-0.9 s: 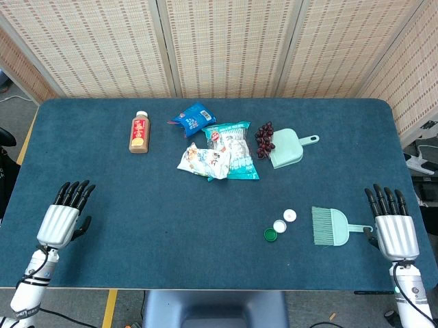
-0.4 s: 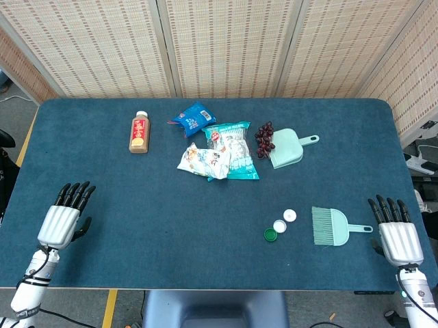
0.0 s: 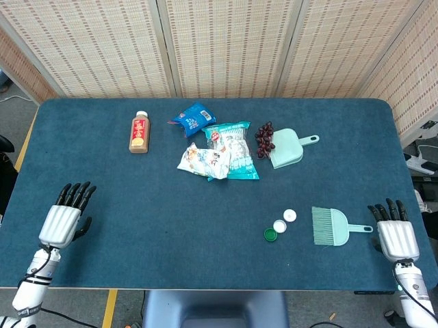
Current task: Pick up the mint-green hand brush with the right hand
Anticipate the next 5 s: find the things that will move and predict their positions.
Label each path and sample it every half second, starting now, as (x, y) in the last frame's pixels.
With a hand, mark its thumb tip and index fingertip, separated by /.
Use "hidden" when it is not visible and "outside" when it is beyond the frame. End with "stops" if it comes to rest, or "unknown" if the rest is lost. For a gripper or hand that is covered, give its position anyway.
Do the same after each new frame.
mint-green hand brush: (338, 227) (338, 227) (338, 227) (336, 225) (334, 225) (331, 221) (329, 214) (303, 213) (279, 217) (284, 218) (300, 213)
right robot hand: (373, 239)/(369, 206) (361, 237)/(358, 215) (359, 234)/(356, 215) (353, 233)/(350, 213) (350, 232)/(347, 213) (348, 227)/(346, 210) (349, 220)/(346, 203) (324, 214)/(319, 197) (290, 214)/(284, 199) (291, 210)/(286, 199) (305, 203)/(302, 193)

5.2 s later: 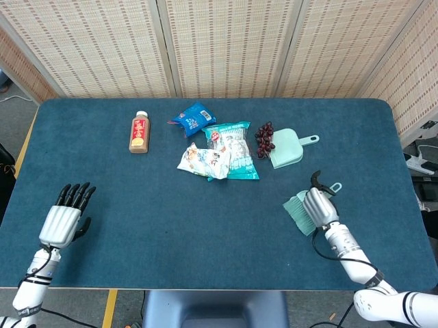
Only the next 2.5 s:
mint-green hand brush: (309, 210) (334, 202) (365, 197) (344, 189) (293, 221) (300, 228)
right robot hand: (314, 199)/(311, 189) (338, 191)/(336, 182) (370, 187)/(368, 178) (357, 191)/(354, 174) (309, 222)/(305, 206) (314, 231)/(309, 211)

